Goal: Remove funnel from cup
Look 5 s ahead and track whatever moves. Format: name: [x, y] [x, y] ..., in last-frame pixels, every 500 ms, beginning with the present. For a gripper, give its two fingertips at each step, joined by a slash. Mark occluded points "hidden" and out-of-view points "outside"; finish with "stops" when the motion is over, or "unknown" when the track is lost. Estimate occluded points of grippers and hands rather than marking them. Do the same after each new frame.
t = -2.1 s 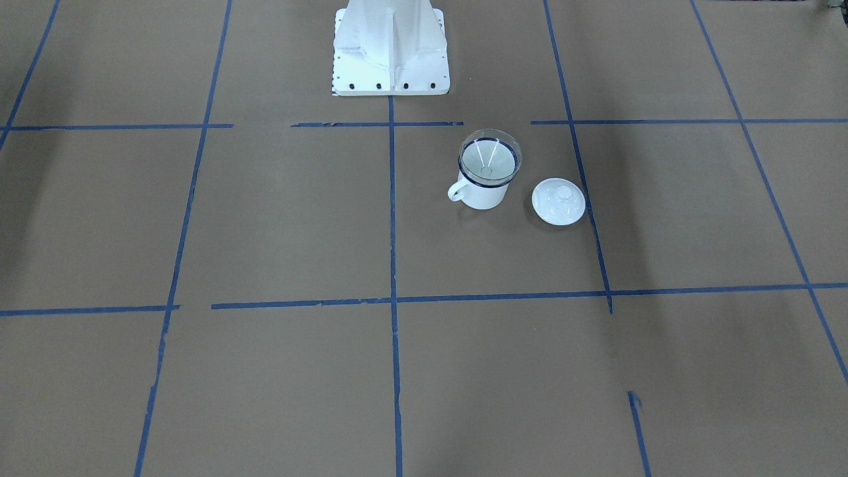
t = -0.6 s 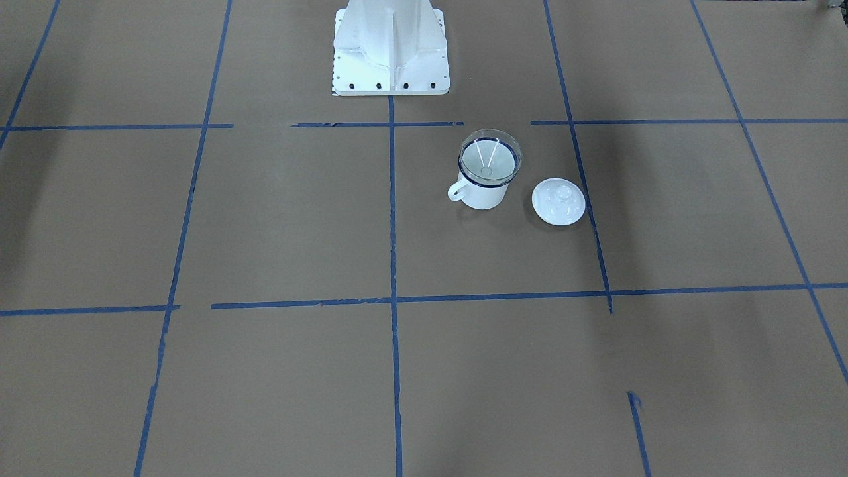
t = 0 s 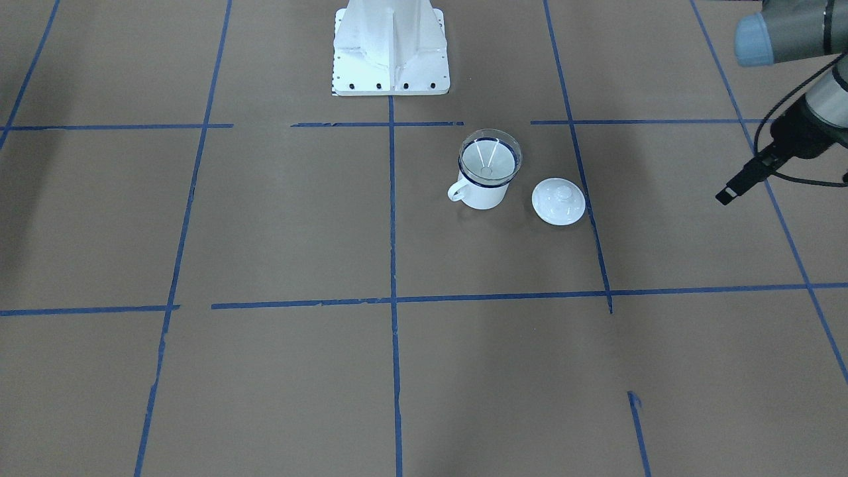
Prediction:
clear plastic funnel: [489, 160] [489, 160] [489, 160] [489, 160] [488, 155] [488, 151] [489, 149] [512, 201] [535, 252] [559, 304] [550, 323]
robot's left gripper: [746, 178]/[720, 200] [625, 158]/[601, 190] [532, 144]/[512, 179] [498, 156]/[479, 190] [488, 160]/[471, 190] [479, 168]/[470, 183] [472, 175]/[470, 177] [485, 191]/[484, 193] [534, 246]/[534, 247] [576, 338]/[576, 339] [573, 364]/[573, 365]

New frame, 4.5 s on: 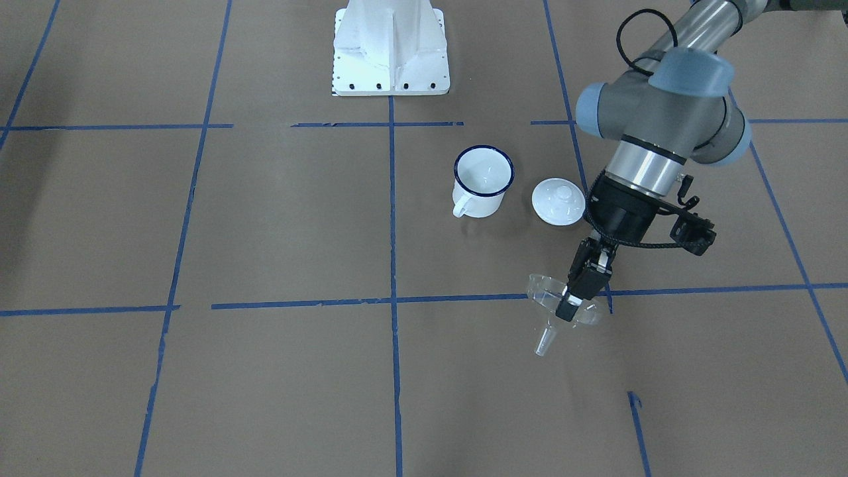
clear plastic funnel: [560, 307] [549, 324] [537, 340] [530, 340] stops
white round lid: [558, 201] [558, 201] [558, 201] [558, 201] [558, 201] [558, 201] [558, 201] [557, 202] [556, 203] [556, 200] [559, 182]
robot's left gripper: [578, 342]/[578, 343] [571, 365]/[571, 366] [539, 352]/[539, 353] [531, 342]/[532, 346] [542, 289]/[536, 306] [590, 220]/[565, 240] [603, 192]/[575, 217] [584, 188]/[557, 213] [570, 184]/[546, 205] [561, 190]/[551, 199] [572, 169]/[562, 179]

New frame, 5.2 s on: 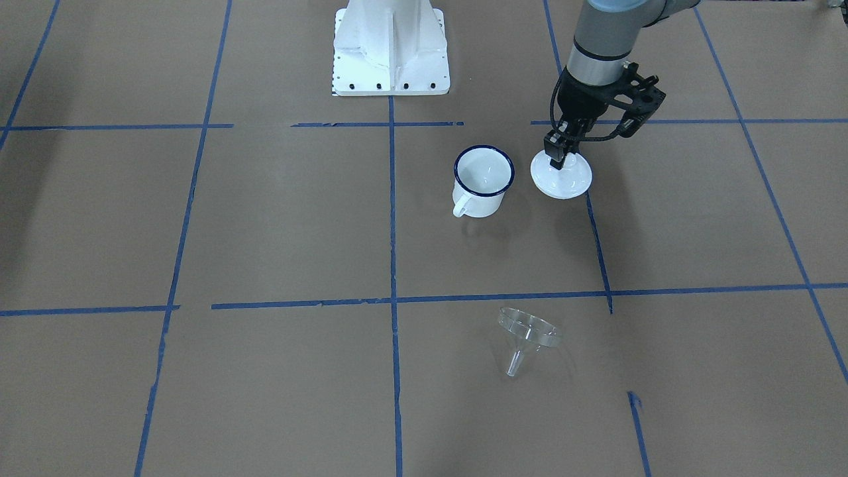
white round lid: [560, 174] [517, 164] [485, 157] [481, 157] [482, 160] [483, 163] stops
robot's left gripper: [568, 157]/[557, 168] [518, 143]/[507, 155] [489, 141]/[478, 153] [486, 143]/[475, 155] [488, 147]/[477, 158] [488, 149]/[477, 160] [490, 151]/[478, 162] [491, 153]/[480, 164] [500, 141]/[471, 168] [571, 164]/[528, 186] [751, 196]/[702, 207]

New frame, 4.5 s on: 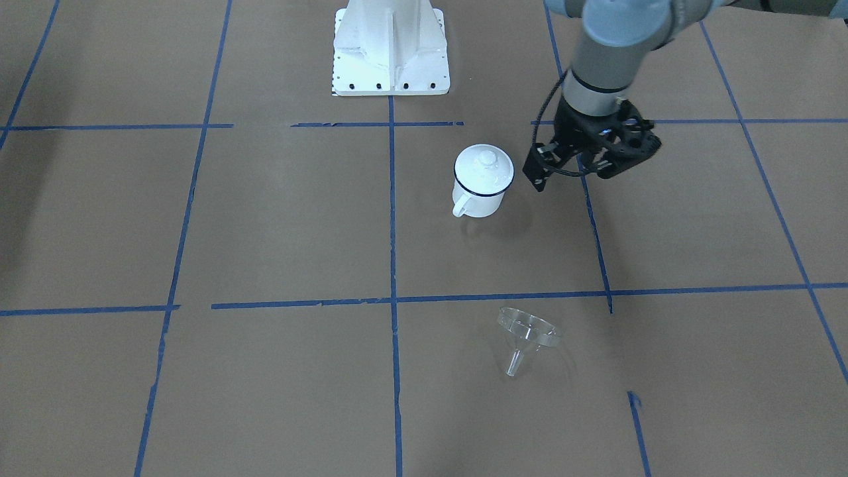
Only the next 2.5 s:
robot's left gripper: [582, 167]/[539, 188] [764, 198]/[715, 208] outside outside outside outside

